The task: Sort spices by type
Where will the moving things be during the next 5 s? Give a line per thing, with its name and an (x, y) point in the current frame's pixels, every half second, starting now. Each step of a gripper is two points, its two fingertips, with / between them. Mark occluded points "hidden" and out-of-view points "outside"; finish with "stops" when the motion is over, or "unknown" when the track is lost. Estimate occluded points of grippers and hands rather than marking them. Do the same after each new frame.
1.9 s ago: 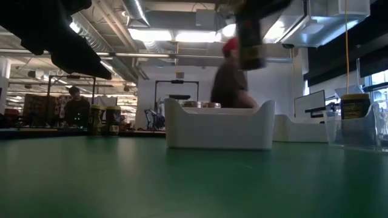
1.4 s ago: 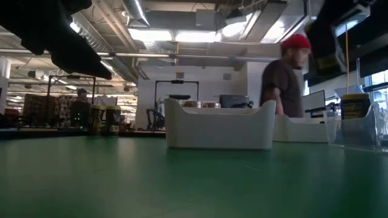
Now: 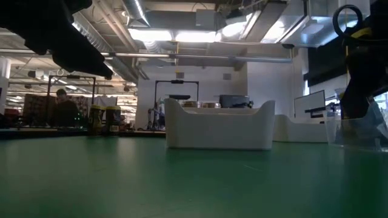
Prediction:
dark spice canister with yellow lid: (360, 113) (363, 114) (367, 116) stops
robot's left gripper: (112, 75)/(103, 62) (113, 74)/(105, 62) (113, 74)/(106, 62) (127, 52)/(119, 31) (130, 59)/(122, 42) (136, 61)/(130, 47) stops
robot's right gripper: (341, 105)/(356, 102) (349, 88)/(368, 81) (370, 51)/(367, 55) outside outside outside outside outside outside outside outside

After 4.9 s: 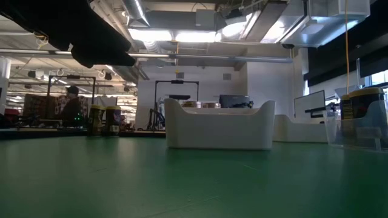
spice jar with black cap: hidden (326, 24) (294, 28) (275, 49) (277, 80) (279, 111) (278, 117) (276, 124) stops
robot's right gripper: outside outside/(383, 10) (285, 9)/(290, 14) (274, 44)/(282, 42) (274, 71)/(283, 69) (274, 102)/(283, 101) (273, 118)/(283, 116) (271, 116)/(285, 112) (275, 89)/(288, 87) (289, 68)/(299, 73) (318, 53)/(323, 63)

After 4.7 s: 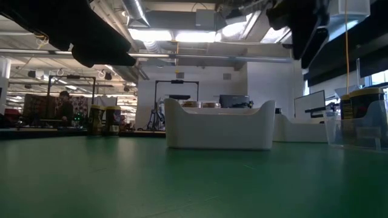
dark spice canister with yellow lid: hidden hidden hidden hidden hidden hidden hidden hidden hidden (386, 65) (386, 81)
robot's right gripper: (297, 61)/(305, 69) (346, 48)/(354, 59) outside outside outside outside outside outside outside outside outside

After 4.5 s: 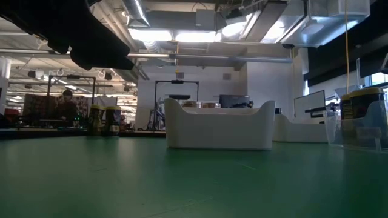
dark spice canister with yellow lid: (368, 116) (364, 117) (360, 117) stops
dark spice canister with yellow lid: (386, 65) (386, 81) (385, 98) (384, 110) (384, 114) (381, 116) stops
robot's left gripper: (133, 67)/(129, 53) (133, 67)/(128, 53) (133, 67)/(128, 53) (133, 66)/(128, 53) (133, 66)/(128, 53) (133, 66)/(128, 53) (134, 65)/(129, 52) (156, 57)/(160, 46) (151, 65)/(161, 66) (128, 75)/(139, 79) (118, 86)/(128, 92)
robot's right gripper: outside outside outside outside outside outside outside/(346, 17) outside/(290, 11) (272, 47)/(275, 45) (270, 106)/(274, 93) (270, 116)/(273, 102)

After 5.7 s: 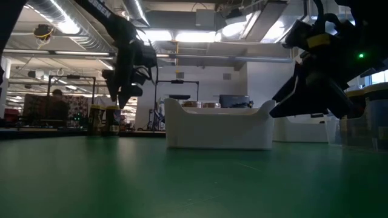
dark spice canister with yellow lid: (113, 121) (113, 121) (117, 121) (124, 118) (141, 91) (170, 65) (200, 39) (214, 46) (210, 101) (226, 105) (226, 105)
robot's left gripper: (114, 101)/(122, 108) (110, 106)/(118, 113) (114, 115)/(122, 120) (123, 116)/(128, 118) (140, 91)/(144, 92) (154, 65)/(156, 60) (188, 32)/(190, 15) (212, 46)/(215, 33) (212, 88)/(215, 81) (223, 86)/(230, 70) (192, 28)/(184, 1)
robot's right gripper: (269, 115)/(272, 102) (268, 114)/(271, 101) (267, 114)/(271, 101) (269, 116)/(271, 102) (265, 111)/(268, 99) (273, 69)/(267, 66) outside outside outside/(349, 1) outside/(349, 1) outside

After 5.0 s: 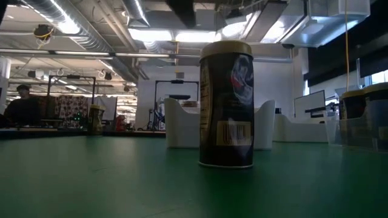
dark spice canister with yellow lid: (226, 105) (226, 105) (214, 104) (202, 103) (197, 102) (247, 47) (318, 27) hidden hidden hidden (386, 76)
robot's left gripper: (192, 28)/(184, 1) (142, 74)/(118, 80) (141, 83)/(120, 70) (152, 88)/(133, 74) (154, 88)/(136, 75) (153, 89)/(135, 76) (154, 89)/(136, 76) (156, 89)/(140, 78) (158, 88)/(144, 77) (160, 87)/(147, 77) (167, 85)/(159, 72)
robot's right gripper: outside (269, 42)/(258, 53) (234, 68)/(230, 75) (188, 108)/(194, 106) (171, 96)/(178, 98) (218, 46)/(217, 53) (308, 23)/(305, 28) (359, 28)/(353, 33) outside outside outside

